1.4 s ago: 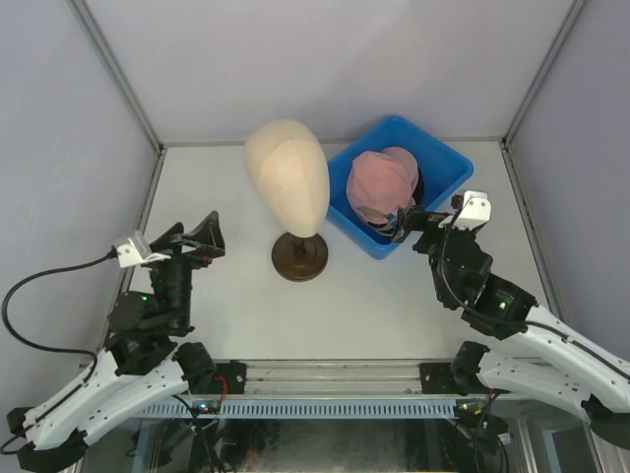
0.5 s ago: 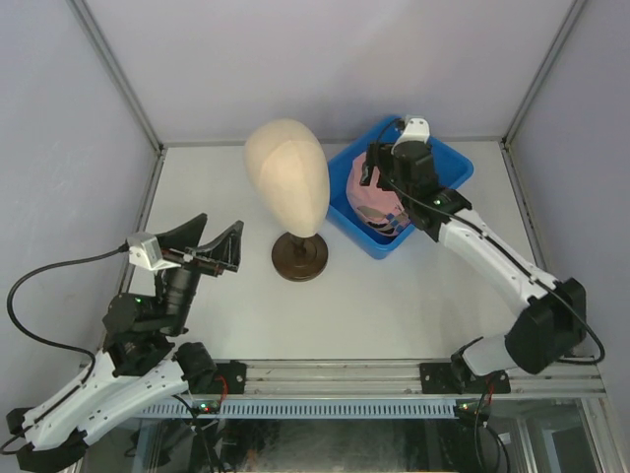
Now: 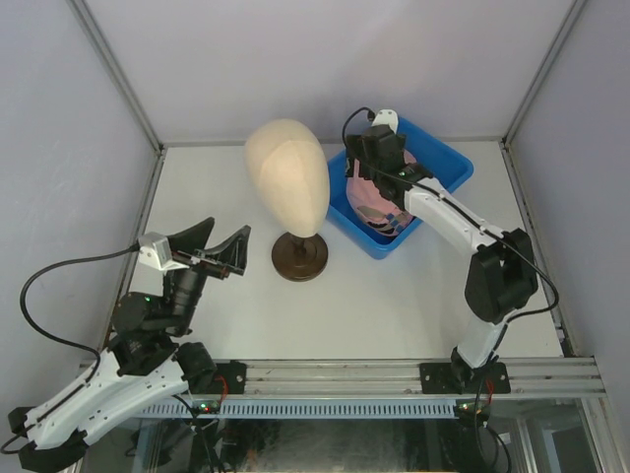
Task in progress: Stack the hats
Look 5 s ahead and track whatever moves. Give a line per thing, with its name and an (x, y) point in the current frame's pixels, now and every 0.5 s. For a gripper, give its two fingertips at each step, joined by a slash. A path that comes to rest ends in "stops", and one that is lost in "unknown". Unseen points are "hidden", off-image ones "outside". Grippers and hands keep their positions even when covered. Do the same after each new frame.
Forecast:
pink baseball cap: (381, 182) (378, 183) (375, 183) (372, 179) (367, 166) (359, 148) (331, 142) (313, 137) (305, 135) (297, 136) (288, 139)
robot's left gripper: (216, 218)/(248, 225) (216, 221)/(248, 228) (213, 222)/(245, 228) (212, 223)/(244, 228) (211, 225)/(242, 228) (222, 224)/(252, 234) (244, 212)/(273, 230) (257, 195)/(287, 215) (272, 183)/(300, 199) (256, 174)/(279, 193) (249, 170)/(271, 186)
robot's right gripper: (354, 163)/(385, 163) (363, 167)/(382, 166) (374, 167)/(375, 166) (381, 151)/(382, 151) (389, 139)/(390, 139) (392, 117)/(393, 117) (366, 111)/(368, 111) (333, 110)/(335, 110) (333, 106)/(334, 106) (327, 111)/(328, 111) (310, 117)/(311, 118)

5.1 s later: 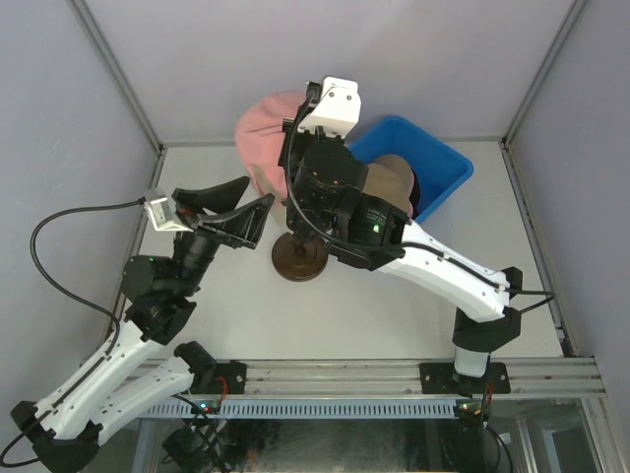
robot's left gripper: (250, 177)/(273, 192) (245, 176)/(267, 186) (241, 173)/(252, 176) (236, 167)/(239, 168) (229, 163)/(240, 163) (234, 160)/(245, 159) (231, 160)/(242, 158) (232, 156)/(243, 153) stops
robot's right gripper: (303, 118)/(305, 118) (297, 113)/(298, 114) (289, 118)/(290, 118) (282, 130)/(284, 131) (279, 137)/(281, 137) (275, 148)/(299, 149) (313, 153)/(342, 154) (368, 139)/(390, 145) (357, 130)/(371, 137) (340, 133)/(352, 137) (333, 138)/(343, 138)

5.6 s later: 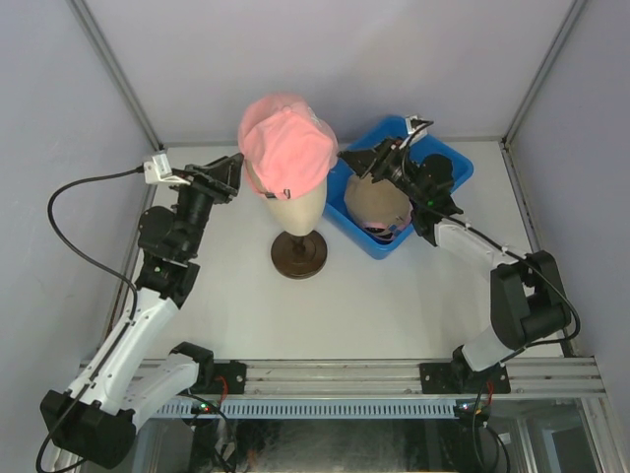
robot's left gripper: (228, 157)/(239, 154) (230, 157)/(241, 154) (231, 157)/(241, 154) (227, 166)/(241, 162) (224, 168)/(238, 163) (226, 168)/(239, 164) (228, 168)/(240, 164) (219, 174)/(232, 170) (202, 179)/(219, 174) (217, 169)/(235, 166) (218, 169)/(235, 166)
robot's right gripper: (341, 152)/(350, 151) (338, 148)/(347, 145) (341, 155)/(350, 154) (367, 162)/(368, 162) (383, 176)/(385, 176) (352, 166)/(370, 173) (329, 163)/(343, 166) (333, 164)/(346, 164) (346, 161)/(359, 163) (346, 137)/(364, 138) (312, 119)/(339, 113)

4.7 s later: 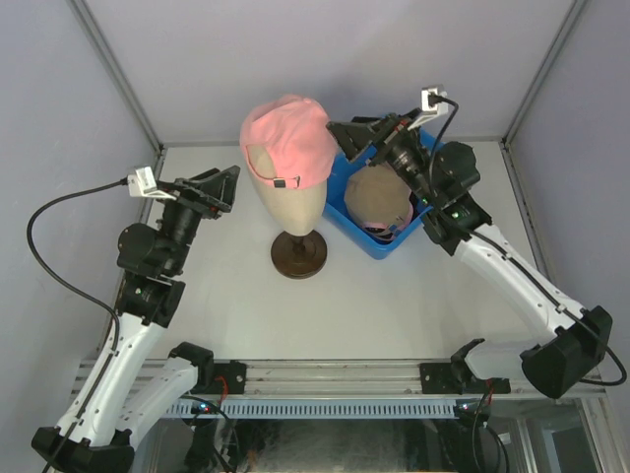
pink baseball cap: (290, 141) (291, 142) (293, 144) (296, 147) (291, 148) (293, 150) (305, 149) (303, 150) (303, 153) (302, 149) (288, 139)
mannequin head on stand: (289, 190) (290, 190) (290, 191) (290, 192) (291, 193) (293, 194) (302, 194) (305, 195) stops
robot's left gripper: (218, 169)/(236, 166) (216, 172)/(234, 169) (224, 194)/(240, 189) (232, 196)/(248, 189) (243, 196)/(258, 189) (255, 190)/(267, 186) (266, 182)/(273, 181) (262, 190)/(268, 192) (271, 203)/(276, 206) stops
robot's right gripper: (329, 124)/(353, 119) (308, 121)/(329, 116) (315, 118)/(316, 118) (311, 115)/(312, 115) (301, 113)/(302, 113) (294, 130)/(295, 130) (316, 129)/(317, 129) (313, 127)/(313, 127) (314, 128)/(315, 128) (311, 119)/(312, 118) (301, 108)/(303, 107)

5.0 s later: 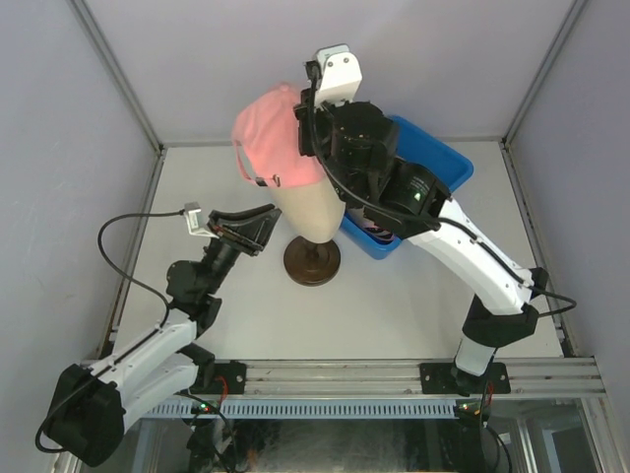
pink baseball cap: (285, 138) (311, 149) (317, 153) (319, 159) (319, 161) (319, 160) stops
robot's left gripper: (272, 205)/(278, 209) (256, 210)/(263, 213) (240, 211)/(253, 210) (226, 193)/(241, 189) (233, 175)/(251, 169) (237, 173)/(254, 166) (250, 164)/(259, 162) (258, 166)/(261, 165) (264, 167)/(264, 167) stops
robot's right gripper: (300, 108)/(301, 107) (292, 133)/(294, 133) (295, 140)/(296, 140) (287, 150)/(305, 147) (286, 151)/(306, 147) (285, 152)/(306, 148) (284, 152)/(305, 147) (283, 152)/(304, 148) (286, 155)/(309, 149) (294, 162)/(328, 154) (334, 170)/(370, 165)

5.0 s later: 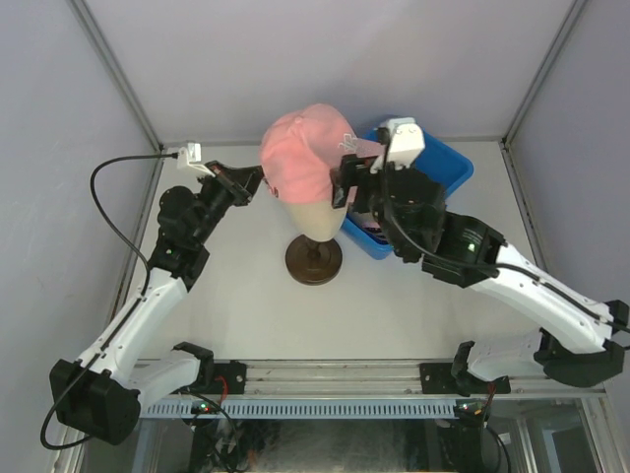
robot's left gripper: (263, 167)/(263, 167) (263, 168)/(263, 168) (262, 170)/(262, 170) (262, 171)/(262, 171) (258, 171)/(258, 171) (247, 171)/(247, 171) stops
robot's right gripper: (336, 170)/(371, 165) (389, 164)/(418, 168) (387, 171)/(408, 174) (377, 164)/(395, 163) (372, 165)/(388, 160) (377, 168)/(392, 161) (375, 165)/(390, 159) (382, 168)/(401, 167) (404, 168)/(419, 173) (379, 158)/(394, 161) (375, 149)/(389, 150)

